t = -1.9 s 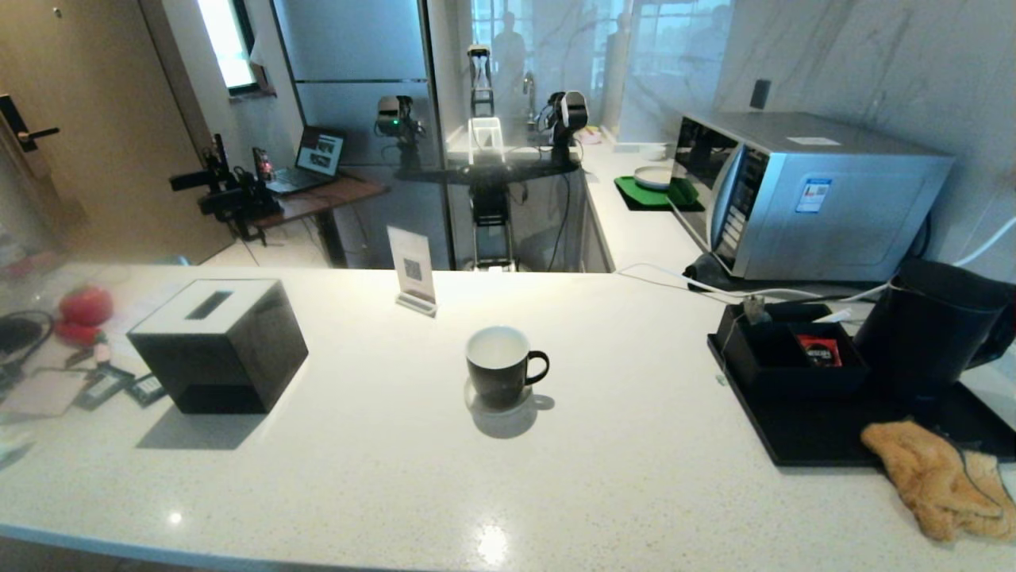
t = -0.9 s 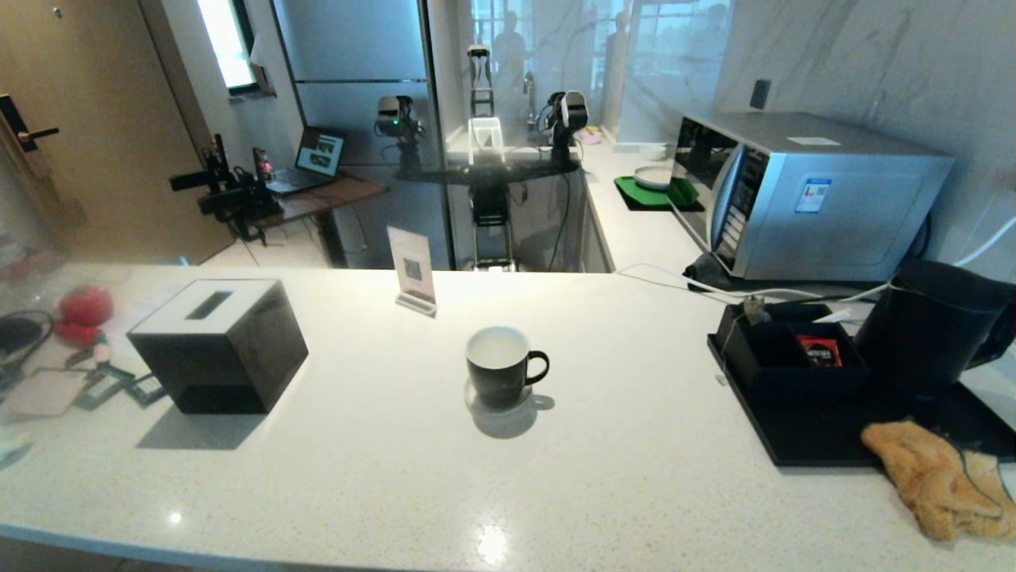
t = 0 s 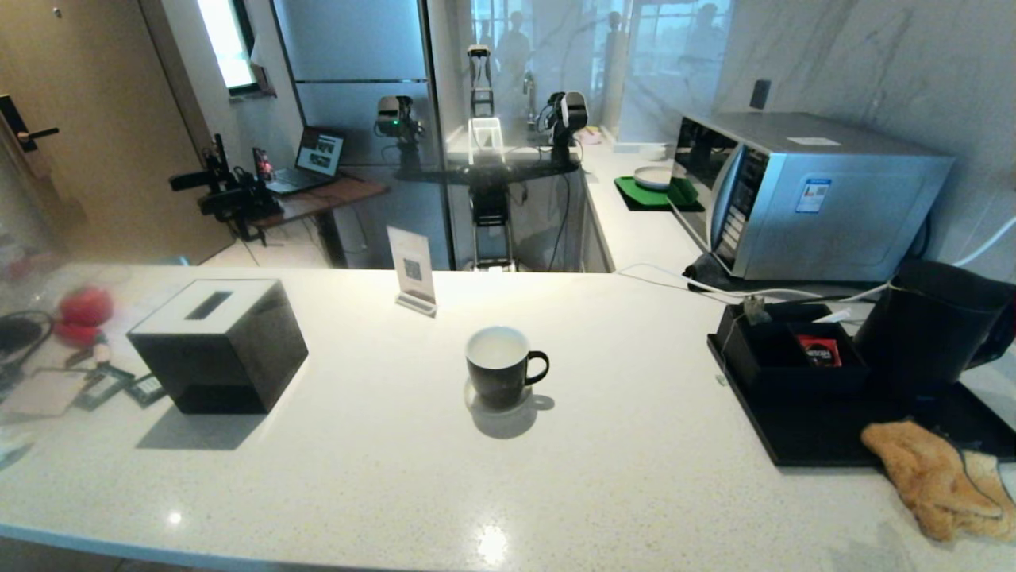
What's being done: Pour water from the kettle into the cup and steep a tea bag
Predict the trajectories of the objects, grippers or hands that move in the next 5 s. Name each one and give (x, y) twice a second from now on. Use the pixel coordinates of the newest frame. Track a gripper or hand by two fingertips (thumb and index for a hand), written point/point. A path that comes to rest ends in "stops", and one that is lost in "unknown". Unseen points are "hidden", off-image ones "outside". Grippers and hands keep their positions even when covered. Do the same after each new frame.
robot's right gripper: outside outside outside outside outside outside outside (1012, 355)/outside (993, 343)/outside (985, 336)/outside (984, 325)/outside

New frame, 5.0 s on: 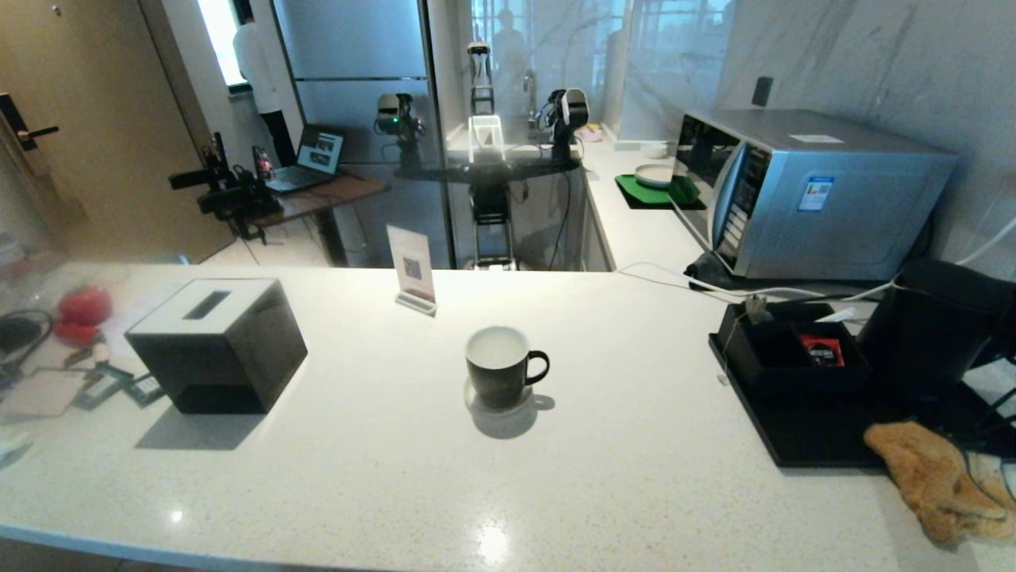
black electric kettle: (933, 329) (933, 329) (933, 329) (933, 329) (933, 329) (933, 328) (933, 322) (935, 319) (937, 318) (939, 313) (947, 303)
robot's right gripper: (984, 325)/outside (977, 315)/outside (968, 301)/outside (964, 298)/outside (964, 292)/outside (972, 294)/outside (988, 297)/(1008, 300) (989, 294)/(1009, 298) (996, 288)/outside (1006, 282)/outside outside

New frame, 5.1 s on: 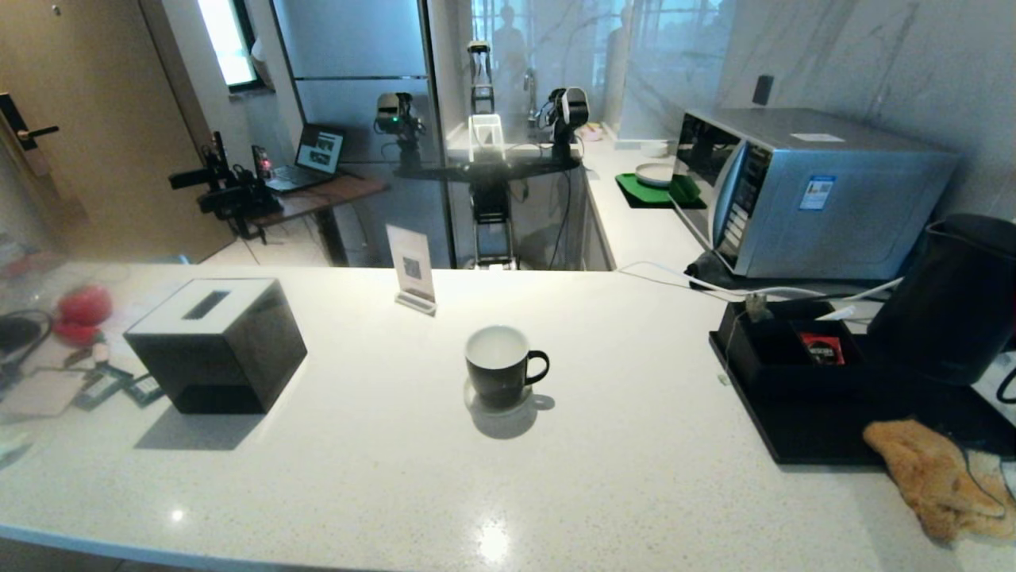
black electric kettle: (949, 300) (958, 291) (927, 272) (869, 278) (812, 287) (755, 296) (698, 305) (670, 296) (639, 296) (621, 295) (611, 295)
robot's right gripper: outside outside (1011, 226)/outside (919, 222)/(941, 222) (839, 225)/(861, 226) (794, 239)/(816, 238) (754, 243)/(776, 241) (724, 235)/(746, 232) (685, 230)/(705, 225) (668, 232)/(688, 226) (662, 228)/(681, 221)

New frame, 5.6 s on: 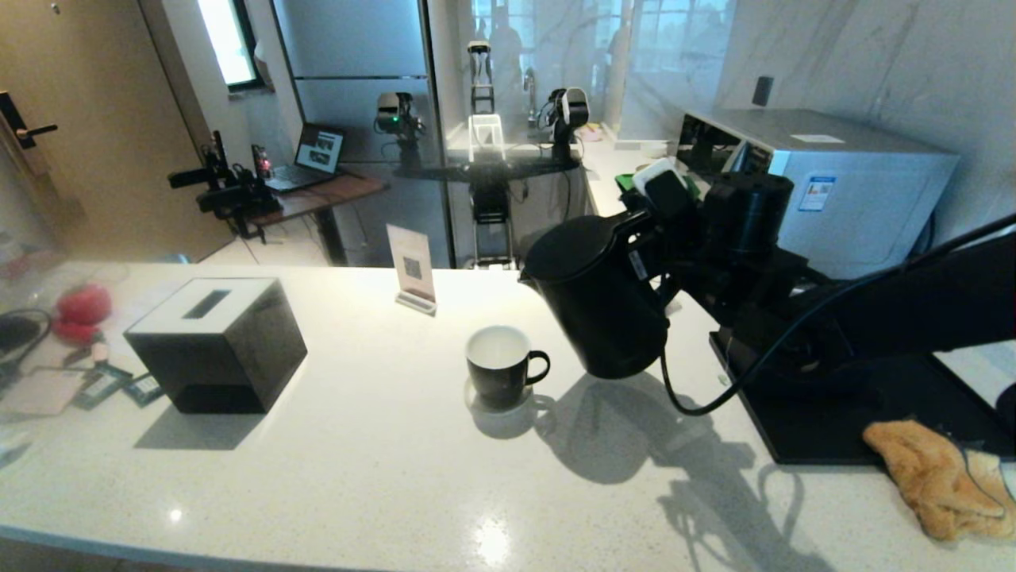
black electric kettle: (599, 294) (593, 296) (588, 299) (583, 303) (581, 305) (576, 294) stops
robot's right gripper: (638, 218)/(657, 208) (627, 215)/(646, 204) (622, 213)/(639, 200) (604, 221)/(620, 207) (600, 224)/(615, 209) (598, 209)/(613, 194) (595, 209)/(609, 195) (593, 211)/(606, 196) (588, 212)/(600, 196) (585, 205)/(597, 189) (579, 206)/(590, 190)

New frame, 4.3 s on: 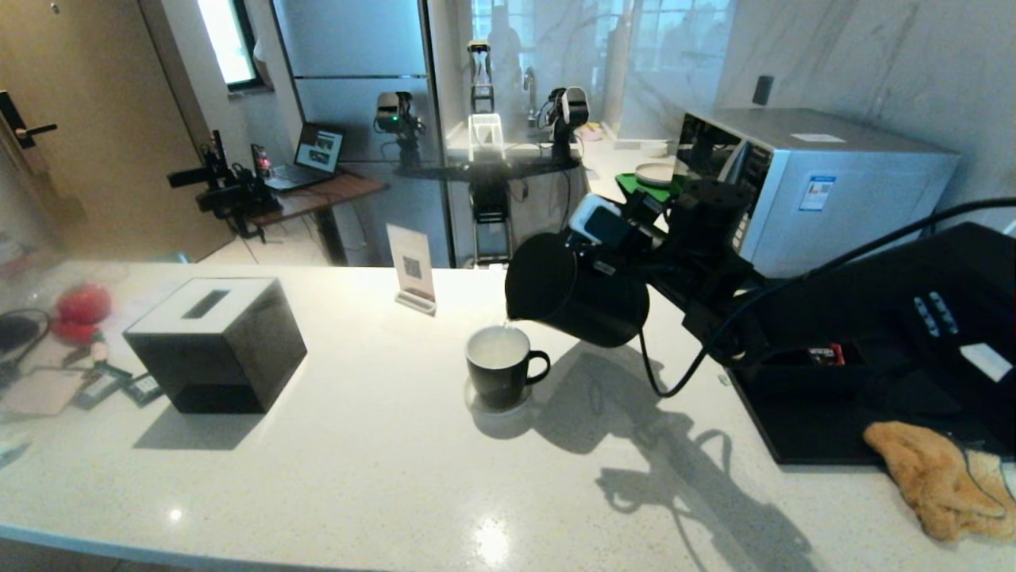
robot's right gripper: (585, 205)/(597, 189) (580, 206)/(592, 189) (578, 205)/(589, 189) (574, 206)/(584, 189) (570, 205)/(580, 188) (568, 207)/(578, 190) stops

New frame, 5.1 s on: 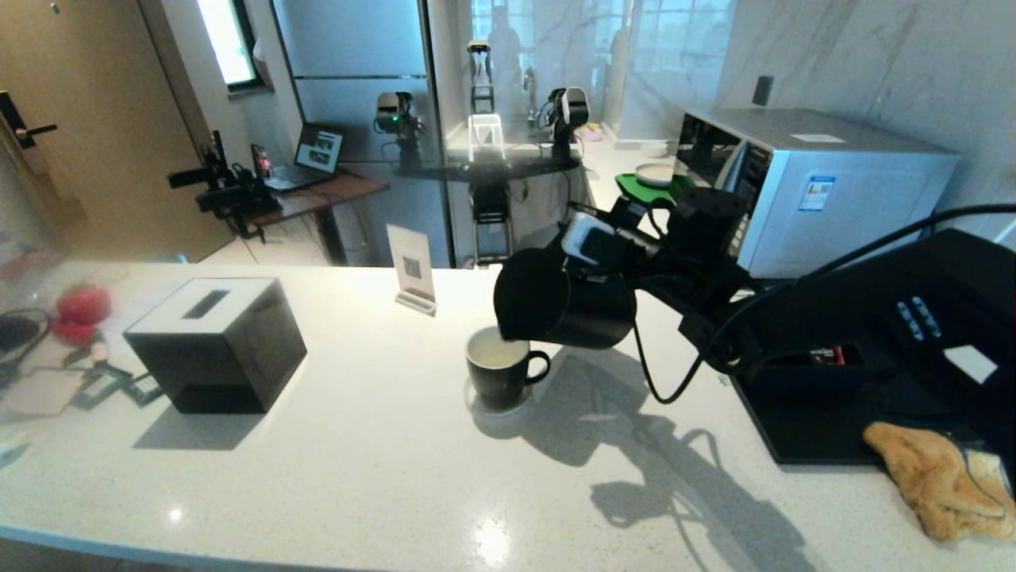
black electric kettle: (565, 294) (564, 294) (568, 291) (570, 291) (577, 291) (599, 282) (637, 269) (691, 249) (790, 246) (888, 244) (961, 254)
passerby's right hand: outside outside outside outside (138, 165)/(132, 180) (172, 182)/(166, 193) (223, 156)/(222, 164) (284, 133)/(289, 140) outside outside outside
robot's right gripper: (564, 213)/(574, 196) (565, 213)/(575, 197) (573, 207)/(583, 190) (581, 210)/(592, 195) (592, 212)/(605, 199) (621, 206)/(634, 194) (675, 208)/(691, 202) (736, 199)/(755, 196) (845, 193)/(869, 191) (974, 202)/(1003, 202) outside

